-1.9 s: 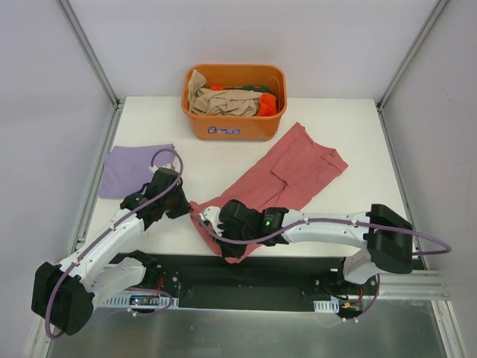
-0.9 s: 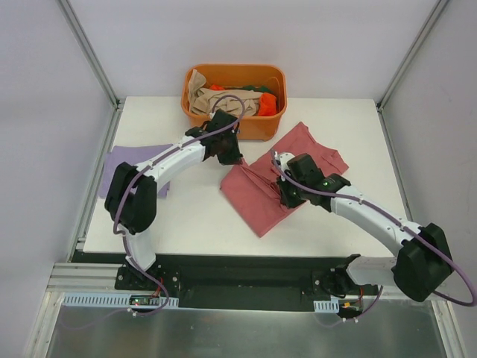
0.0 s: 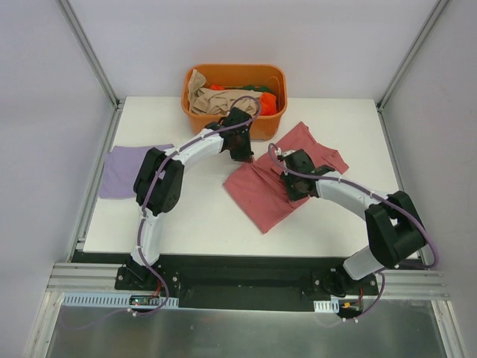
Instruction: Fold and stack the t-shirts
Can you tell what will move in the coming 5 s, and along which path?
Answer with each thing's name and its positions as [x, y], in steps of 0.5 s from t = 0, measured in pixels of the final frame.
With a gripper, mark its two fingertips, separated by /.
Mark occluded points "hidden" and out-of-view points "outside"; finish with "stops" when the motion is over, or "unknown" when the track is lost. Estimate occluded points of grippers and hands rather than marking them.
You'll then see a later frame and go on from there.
red t-shirt: [283, 177] [283, 177] [283, 177] [283, 177] [271, 185] [258, 195] [253, 201] [249, 207] [249, 209] stops
robot's left gripper: [251, 160]/[251, 160] [232, 160]/[255, 156] [214, 183]/[234, 179] [225, 185]/[228, 185] [218, 191]/[218, 191] [194, 178]/[194, 177] [219, 163]/[219, 163] [240, 167]/[241, 167] [235, 162]/[258, 160] [250, 170]/[273, 170] [240, 178]/[262, 177]
robot's right gripper: [291, 197]/[293, 196] [289, 191]/[314, 185] [256, 226]/[273, 211] [254, 236]/[265, 222] [259, 234]/[259, 233] [239, 232]/[239, 232] [266, 216]/[266, 216] [283, 216]/[284, 216] [286, 215]/[310, 212] [264, 216]/[281, 212] [269, 208]/[291, 206]

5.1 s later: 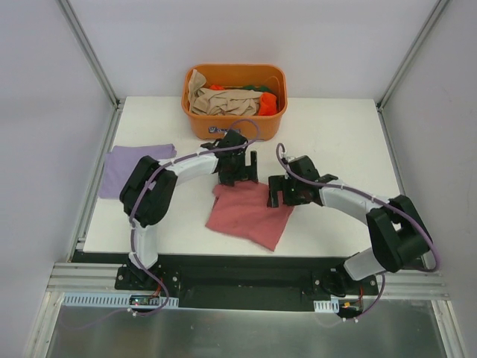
red t-shirt: [250, 213] [254, 214] [255, 214] [257, 214] [212, 189] [180, 179] [162, 170] [156, 164] [151, 163] [145, 165] [142, 165]
robot's left gripper: [234, 184]/[256, 182] [209, 195]/[234, 192] [213, 205]/[233, 202] [230, 198]/[231, 198] [195, 164]/[195, 164] [158, 154]/[159, 154] [148, 140]/[149, 141] [144, 133]/[145, 134] [137, 134]/[137, 134] [123, 137]/[123, 138] [116, 142]/[117, 143]
robot's right gripper: [269, 205]/[290, 202] [276, 192]/[299, 187] [297, 204]/[322, 201] [304, 204]/[329, 203] [306, 203]/[332, 203] stops

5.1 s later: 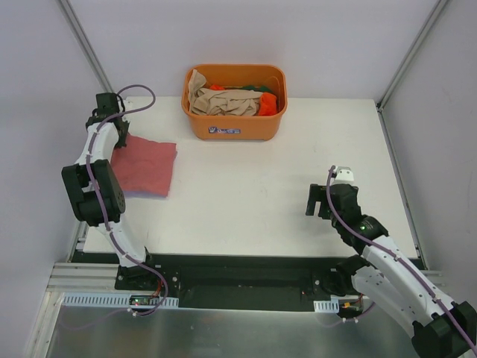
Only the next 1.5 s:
robot's left gripper: [114, 145]/[114, 145] [93, 134]/[120, 132] [158, 132]/[183, 126] [180, 184]/[203, 182]
robot's right gripper: [309, 201]/[336, 203] [311, 201]/[337, 202] [318, 197]/[344, 204] [317, 201]/[342, 208]

